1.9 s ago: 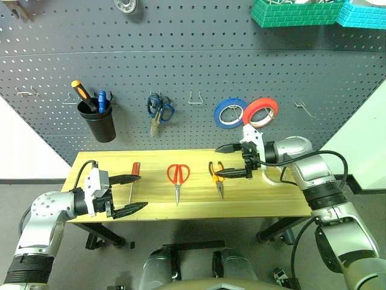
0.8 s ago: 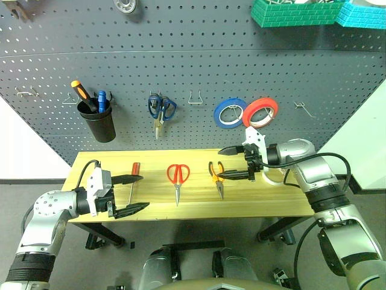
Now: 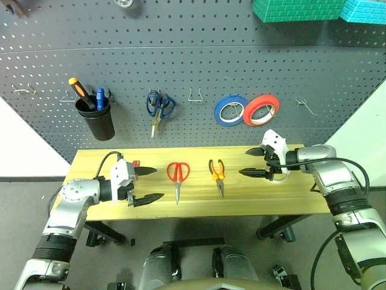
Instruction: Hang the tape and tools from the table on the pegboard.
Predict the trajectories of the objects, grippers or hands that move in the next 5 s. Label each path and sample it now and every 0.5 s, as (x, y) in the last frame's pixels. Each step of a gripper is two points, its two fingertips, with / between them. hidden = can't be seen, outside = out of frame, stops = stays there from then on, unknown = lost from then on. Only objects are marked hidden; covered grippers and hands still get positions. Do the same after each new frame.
white tape roll: (277, 172) (279, 163) (283, 153) (285, 148) (284, 147) (282, 145) (286, 141) (302, 126) (310, 109) (312, 93) (304, 87)
orange-handled pliers: (218, 176) (219, 165) (220, 155) (220, 152) (220, 152) (217, 151) (217, 151) (214, 155) (213, 160) (213, 164) (213, 165)
red-handled scissors: (178, 179) (177, 168) (177, 159) (176, 156) (175, 156) (172, 156) (172, 156) (171, 160) (171, 165) (172, 169) (172, 170)
red-handled screwdriver: (133, 178) (130, 169) (127, 160) (125, 157) (124, 157) (122, 157) (122, 158) (122, 163) (123, 168) (124, 173) (124, 173)
left gripper: (157, 170)/(165, 194) (168, 162)/(177, 184) (180, 151)/(189, 172) (194, 145)/(203, 166) (199, 144)/(209, 166) (204, 142)/(213, 165) (206, 137)/(213, 162) (200, 133)/(206, 160) (197, 125)/(204, 154) (195, 119)/(203, 148) (192, 118)/(201, 146)
right gripper: (245, 153)/(238, 172) (262, 154)/(250, 169) (272, 148)/(259, 163) (278, 141)/(266, 159) (275, 140)/(266, 157) (274, 147)/(269, 155) (279, 144)/(275, 149) (293, 131)/(288, 136) (299, 116)/(294, 120) (301, 100)/(295, 105) (293, 94)/(288, 98)

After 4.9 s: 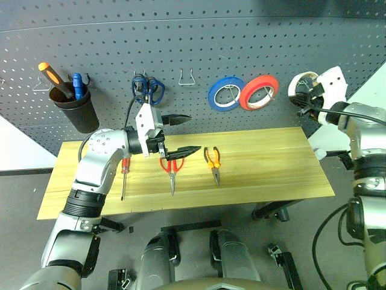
white tape roll: (305, 86) (299, 94) (297, 93) (298, 93) (300, 92) (307, 83) (314, 75) (320, 68) stops
orange-handled pliers: (213, 165) (213, 165) (212, 165) (213, 165) (213, 164) (214, 159) (214, 155) (214, 151) (213, 150) stops
red-handled scissors: (172, 170) (172, 170) (171, 170) (172, 170) (173, 169) (172, 163) (171, 160) (169, 156) stops
red-handled screwdriver: (124, 173) (124, 173) (124, 174) (125, 174) (125, 173) (122, 167) (120, 163) (118, 159) stops
left gripper: (192, 118)/(201, 147) (190, 117)/(201, 145) (184, 125)/(195, 152) (171, 141)/(182, 164) (157, 150)/(167, 172) (153, 149)/(162, 170) (155, 149)/(165, 170) (157, 149)/(168, 169) (155, 149)/(167, 169) stops
right gripper: (294, 94)/(289, 98) (289, 95)/(286, 100) (290, 106)/(278, 118) (269, 127)/(253, 138) (243, 139)/(226, 146) (230, 141)/(213, 148) (225, 138)/(209, 146) (220, 135)/(204, 144) (216, 142)/(202, 151) (214, 145)/(206, 150) (213, 147)/(207, 152)

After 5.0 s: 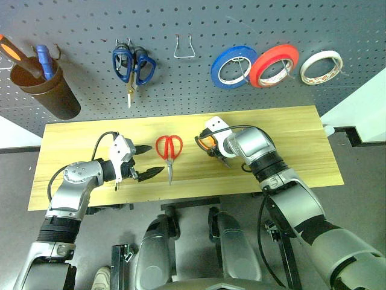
white tape roll: (321, 68) (318, 69) (305, 87) (303, 92) (301, 97) (301, 101) (302, 103) (301, 104) (303, 105) (306, 104) (310, 104)
orange-handled pliers: (212, 149) (211, 138) (200, 109) (194, 84) (188, 60) (184, 41) (188, 56) (194, 71) (197, 76) (200, 75) (202, 74)
red-handled scissors: (169, 155) (168, 156) (170, 164) (171, 167) (172, 169) (173, 171) (174, 171) (175, 172) (176, 172) (178, 171) (179, 170)
red-handled screwdriver: (117, 159) (115, 160) (120, 167) (122, 169) (124, 171) (126, 172) (127, 172) (128, 172) hidden hidden hidden
left gripper: (153, 147)/(165, 167) (144, 144)/(156, 166) (122, 117)/(139, 143) (119, 112)/(137, 136) (116, 106)/(134, 130) (114, 103)/(133, 125) (115, 105)/(133, 127) (116, 107)/(134, 129) (121, 121)/(141, 138) (130, 142)/(153, 152) (138, 163)/(165, 166)
right gripper: (213, 147)/(207, 152) (212, 140)/(206, 144) (201, 113)/(196, 117) (194, 88)/(188, 91) (187, 63)/(180, 65) (183, 45)/(175, 46) (187, 59)/(180, 61) (200, 51)/(183, 59) (211, 62)/(191, 76) (217, 98)/(205, 114) (223, 134)/(219, 153)

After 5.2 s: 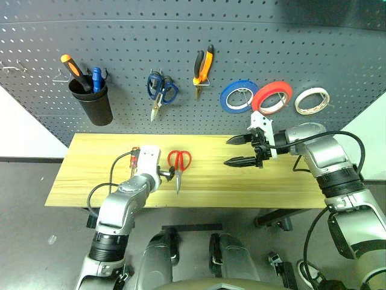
white tape roll: (312, 101) (314, 94) (317, 88) (318, 84) (315, 82) (312, 81) (310, 80) (309, 82) (304, 88) hidden (300, 98)
orange-handled pliers: (202, 71) (200, 63) (198, 55) (196, 51) (193, 51) (189, 51) (185, 50) (187, 53) (188, 63) (192, 70) (193, 71)
red-handled scissors: (179, 168) (178, 165) (176, 162) (174, 160) (172, 160) (169, 160) (159, 166) (156, 158) (153, 133) (148, 106) (150, 103)
red-handled screwdriver: (133, 168) (130, 165) (127, 162) (125, 160) (123, 161) (121, 162) (119, 163) (120, 164) (123, 169) (125, 172) (127, 172)
left gripper: (147, 165)/(173, 167) (151, 166)/(176, 168) (155, 166)/(180, 168) (160, 167)/(181, 169) (164, 168)/(176, 169) (165, 170)/(170, 170) (153, 173)/(158, 175) (149, 167)/(154, 170) (149, 145)/(154, 148) (145, 119)/(150, 122) (146, 117)/(151, 119)
right gripper: (226, 143)/(223, 163) (226, 141)/(223, 162) (226, 139)/(224, 161) (227, 140)/(225, 162) (230, 137)/(227, 160) (232, 135)/(228, 158) (230, 128)/(227, 152) (230, 120)/(229, 146) (229, 109)/(229, 137) (230, 88)/(230, 117) (227, 90)/(227, 118)

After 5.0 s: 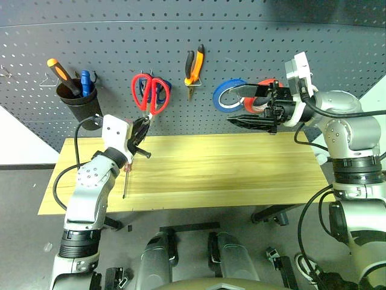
white tape roll: (300, 98) (302, 98) (302, 98) (304, 99) (314, 100) (323, 90) (336, 79) (335, 75) (332, 73) (331, 78) (320, 90)
orange-handled pliers: (193, 71) (194, 72) (195, 72) (197, 72) (205, 70) (207, 57) (210, 39) (206, 36) (202, 35) (205, 41) (205, 57)
red-handled scissors: (150, 103) (148, 94) (150, 99) (155, 99) (161, 95) (158, 85) (155, 72) (152, 70) (147, 71) (150, 74) (156, 85)
red-handled screwdriver: (127, 172) (128, 171) (128, 171) (129, 170) (134, 167) (131, 161) (129, 153) (127, 152) (124, 158) (121, 154) (120, 131)
left gripper: (146, 117)/(151, 119) (145, 106)/(150, 108) (131, 119)/(158, 122) (116, 138)/(145, 140) (104, 151)/(132, 153) (104, 143)/(129, 144) (111, 146)/(136, 148) (117, 142)/(136, 143) (122, 149)/(128, 150) (120, 144)/(127, 146) (118, 122)/(128, 125)
right gripper: (227, 90)/(227, 118) (229, 90)/(227, 118) (229, 95)/(226, 123) (206, 120)/(205, 146) (184, 128)/(180, 153) (185, 125)/(178, 147) (191, 124)/(184, 144) (196, 123)/(188, 144) (198, 120)/(191, 141) (201, 110)/(197, 134) (204, 97)/(204, 124)

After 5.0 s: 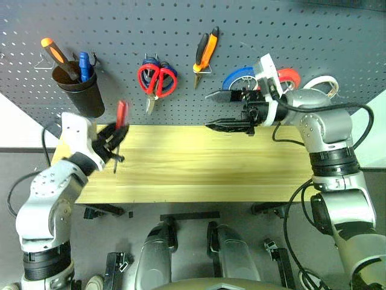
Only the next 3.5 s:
white tape roll: (320, 90) hidden hidden hidden hidden hidden hidden (303, 109)
orange-handled pliers: (205, 57) (203, 69) (201, 73) (201, 74) (200, 75) (201, 76) (201, 80) (201, 83)
red-handled scissors: (156, 85) (158, 95) (158, 98) (158, 99) (158, 99) (159, 100) (160, 103) (161, 105)
red-handled screwdriver: (120, 131) (98, 83) (64, 24) (68, 43) (78, 72) (86, 92) (97, 97) (100, 100)
left gripper: (118, 122)/(128, 125) (96, 74)/(107, 78) (58, 10)/(72, 13) (60, 29)/(74, 32) (68, 58)/(83, 62) (64, 65)/(93, 75) (88, 91)/(111, 110) (112, 130)/(125, 150)
right gripper: (204, 97)/(204, 124) (207, 82)/(207, 109) (209, 71)/(207, 97) (209, 73)/(206, 99) (208, 75)/(205, 101) (211, 78)/(207, 104) (220, 99)/(218, 122) (223, 119)/(222, 141)

